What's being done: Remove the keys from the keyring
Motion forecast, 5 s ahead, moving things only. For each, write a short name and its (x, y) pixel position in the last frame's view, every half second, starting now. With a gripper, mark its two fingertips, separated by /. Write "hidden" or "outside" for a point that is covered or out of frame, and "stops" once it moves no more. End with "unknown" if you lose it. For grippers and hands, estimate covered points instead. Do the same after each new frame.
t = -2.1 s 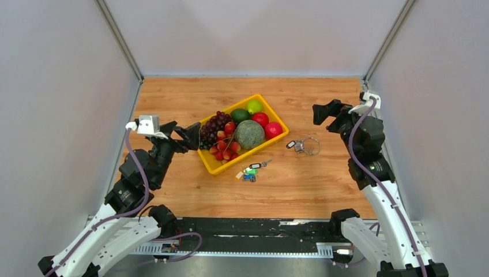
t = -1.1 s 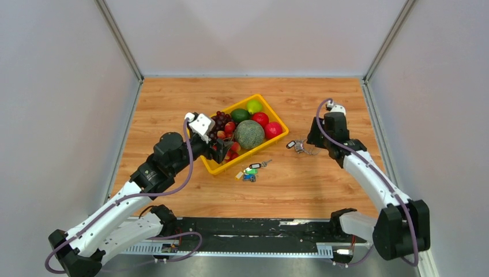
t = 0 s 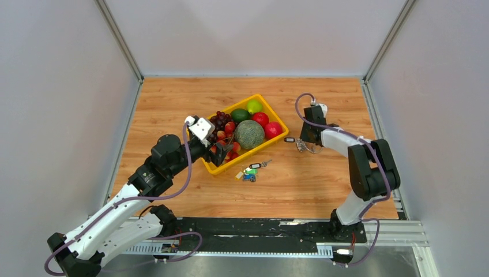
large metal keyring with clips: (309, 145) (296, 130) (280, 135) (260, 133) (234, 139) (233, 141) (244, 152) (251, 165) hidden (233, 152) (238, 165)
key with black tag: (290, 140) (294, 139) (263, 152) (252, 152) (239, 156) (228, 152) (233, 155) (244, 160) hidden hidden hidden
robot's left gripper: (214, 128)/(232, 144) (216, 129)/(233, 146) (229, 137)/(241, 157) (234, 142)/(244, 165) (234, 143)/(241, 158) (234, 147)/(237, 153) (235, 149)/(238, 155) (248, 156)/(250, 163) (232, 144)/(233, 150) (222, 132)/(221, 137) (234, 129)/(232, 132)
robot's right gripper: (305, 137)/(306, 137) (301, 119)/(301, 119) (283, 116)/(283, 116) (257, 112)/(257, 112) (231, 121)/(231, 121) (230, 118)/(230, 118) (252, 150)/(259, 135) (250, 163)/(255, 150) (259, 170)/(264, 156) (254, 172)/(259, 154) (238, 167)/(240, 151)

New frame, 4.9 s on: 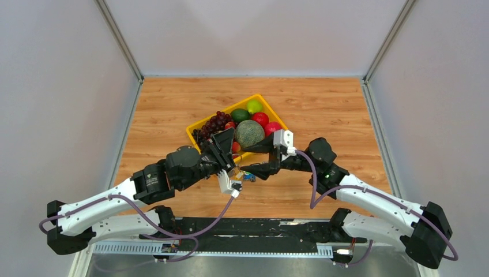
large metal keyring with clips: (238, 165) (239, 166) (244, 168) (247, 172) (248, 173) (252, 170) (253, 166) (254, 162) (256, 154) stops
key with black tag: hidden hidden hidden (233, 163) (237, 173) (244, 177) (248, 176) (250, 175) (253, 167) (252, 165) (250, 165)
robot's left gripper: (233, 130)/(231, 133) (239, 130)/(237, 133) (236, 133)/(236, 138) (235, 150)/(239, 159) (239, 157)/(242, 166) (241, 160)/(243, 168) (244, 163)/(246, 171) (249, 169)/(252, 181) (251, 162)/(256, 175) (248, 161)/(252, 168) (250, 164)/(250, 164)
robot's right gripper: (240, 167)/(242, 150) (235, 163)/(237, 152) (245, 155)/(245, 155) (252, 158)/(252, 158) (252, 159)/(252, 159) (254, 157)/(254, 157) (255, 152)/(255, 152) (257, 147)/(257, 147) (259, 140)/(259, 140) stops

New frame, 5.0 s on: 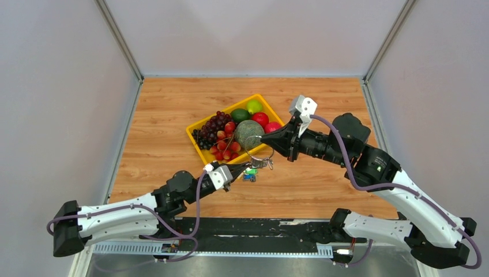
large metal keyring with clips: (259, 152) (262, 157) (236, 147) (255, 165) (255, 159) (249, 158) (254, 163) (262, 169) (255, 168) (256, 172) (254, 168)
key with black tag: (250, 165) (245, 150) (243, 146) (248, 148) (252, 148) (254, 147) (254, 149) stops
robot's left gripper: (249, 164)/(249, 164) (242, 150)/(242, 150) (242, 145)/(242, 145) (244, 143)/(244, 143) (249, 144)/(249, 144) stops
robot's right gripper: (262, 138)/(262, 138) (275, 154)/(275, 154) (265, 177)/(273, 162) (261, 170)/(269, 153) (257, 167)/(264, 150) (252, 167)/(259, 150) (251, 166)/(257, 149) (252, 166)/(257, 149) (248, 163)/(249, 156) stops

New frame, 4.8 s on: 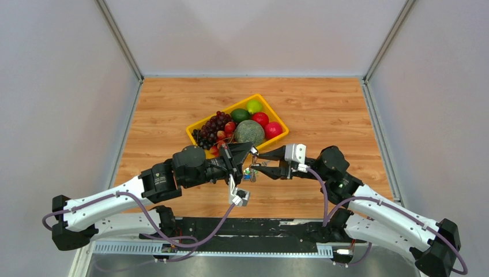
robot's right gripper: (251, 166)/(252, 157) (249, 168)/(251, 155) (250, 165)/(255, 148) (252, 162)/(257, 148) (253, 162)/(256, 152) (253, 164)/(256, 153) (255, 165)/(258, 153) (253, 166)/(256, 154) (252, 164)/(253, 159) stops

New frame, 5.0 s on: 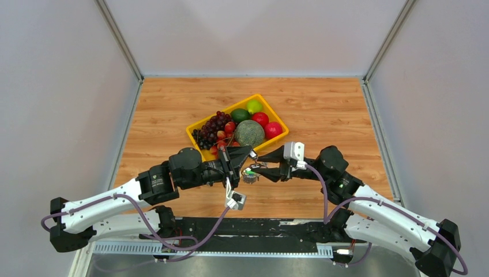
robot's right gripper: (251, 169)/(252, 159) (250, 172)/(251, 163) (251, 172)/(251, 165) (252, 170)/(252, 165) (251, 169)/(251, 165) (251, 165)/(251, 165) (257, 159)/(257, 159) (257, 156)/(257, 156) (256, 159)/(258, 156) (253, 171)/(256, 158) (252, 170)/(254, 159)

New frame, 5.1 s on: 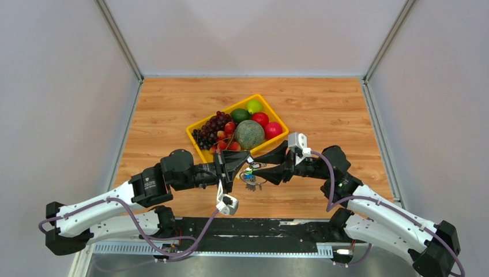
large metal keyring with clips: (254, 177) (255, 175) (254, 176) (251, 178) (248, 177) (252, 176) (253, 175) (258, 173) (261, 172) (264, 168) (268, 159)
key with black tag: (250, 160) (251, 161) (251, 161) (251, 161) (251, 161) (250, 161) (250, 161) (250, 160) (252, 160) (258, 168) (267, 184)
robot's left gripper: (250, 155)/(250, 155) (251, 156)/(251, 156) (251, 156)/(251, 156) (251, 156)/(251, 156) (251, 156)/(251, 156) (251, 156)/(251, 156) (250, 156)/(250, 156) (249, 155)/(249, 155) (250, 156)/(250, 156) (255, 159)/(255, 159) (269, 183)/(269, 183)
robot's right gripper: (252, 171)/(253, 160) (252, 172)/(252, 167) (251, 174)/(251, 166) (251, 175)/(251, 167) (250, 174)/(250, 167) (250, 171)/(250, 170) (251, 172)/(251, 171) (253, 163)/(253, 163) (256, 162)/(256, 162) (257, 161)/(257, 161) (274, 143)/(274, 143)

